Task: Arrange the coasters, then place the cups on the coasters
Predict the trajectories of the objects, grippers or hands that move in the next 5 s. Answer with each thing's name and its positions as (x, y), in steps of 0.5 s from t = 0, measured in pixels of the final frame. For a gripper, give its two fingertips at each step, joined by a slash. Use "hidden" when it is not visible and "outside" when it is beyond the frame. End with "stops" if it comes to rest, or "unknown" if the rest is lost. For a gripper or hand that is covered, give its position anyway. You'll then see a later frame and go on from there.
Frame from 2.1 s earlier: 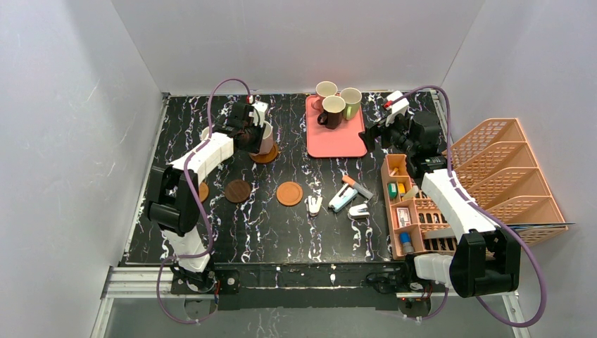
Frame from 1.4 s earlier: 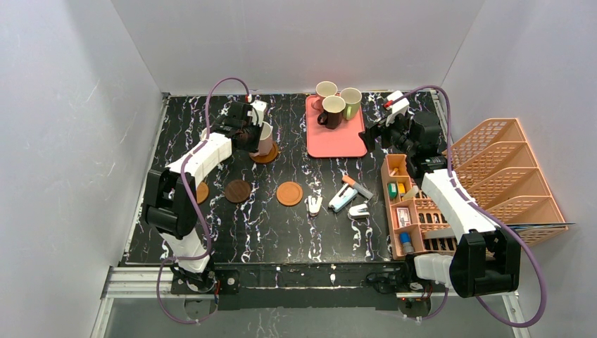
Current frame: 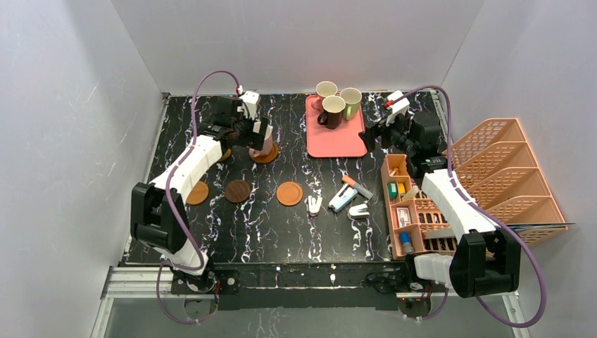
black mug with cream interior: (332, 112) (332, 112) (332, 112) (332, 112) (332, 112) (332, 112) (332, 112) (333, 113) (326, 111) (312, 106) (279, 105)
robot's left gripper: (238, 136)/(262, 141) (238, 126)/(263, 133) (270, 105)/(293, 117) (295, 130)/(314, 146) (303, 118)/(323, 131) (316, 107)/(335, 120) (319, 113)/(333, 123) (325, 119)/(327, 120) (320, 125)/(321, 126) (304, 110)/(306, 112) (261, 116)/(264, 118)
robot's right gripper: (359, 132)/(382, 119) (359, 132)/(382, 119) (362, 131)/(385, 118) (362, 131)/(385, 118) (369, 130)/(393, 119) (375, 130)/(399, 120) (374, 130)/(397, 119) (374, 130)/(397, 119) (373, 131)/(396, 120) stops

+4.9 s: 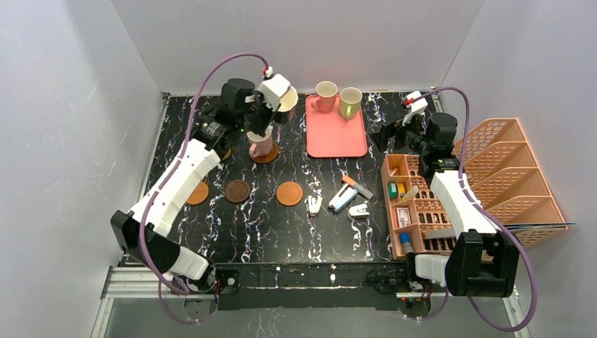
black mug with cream interior: (285, 105) (241, 111) (211, 114) (182, 125) (174, 152) (187, 171) (190, 175) (190, 176) stops
robot's left gripper: (268, 116)/(270, 118) (229, 126)/(232, 127) (204, 132)/(207, 132) (178, 141)/(181, 141) (174, 169)/(176, 169) (184, 187)/(186, 187) (186, 190)/(188, 190) (188, 192)/(190, 193) stops

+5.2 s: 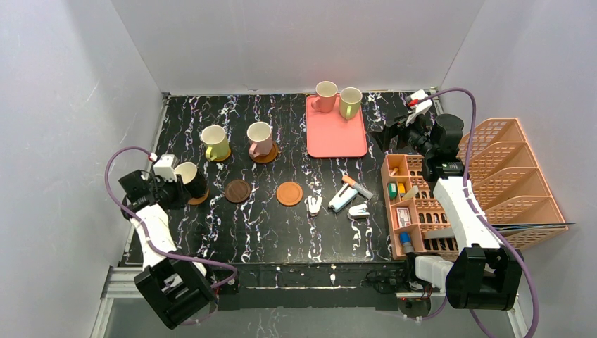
robot's right gripper: (371, 131)/(394, 118) (371, 131)/(394, 118) (371, 131)/(394, 118) (371, 131)/(394, 118) (371, 130)/(394, 117) (371, 130)/(394, 118) (371, 130)/(393, 118) (371, 130)/(393, 118) (371, 131)/(393, 118) (368, 147)/(390, 138) (375, 159)/(398, 157)

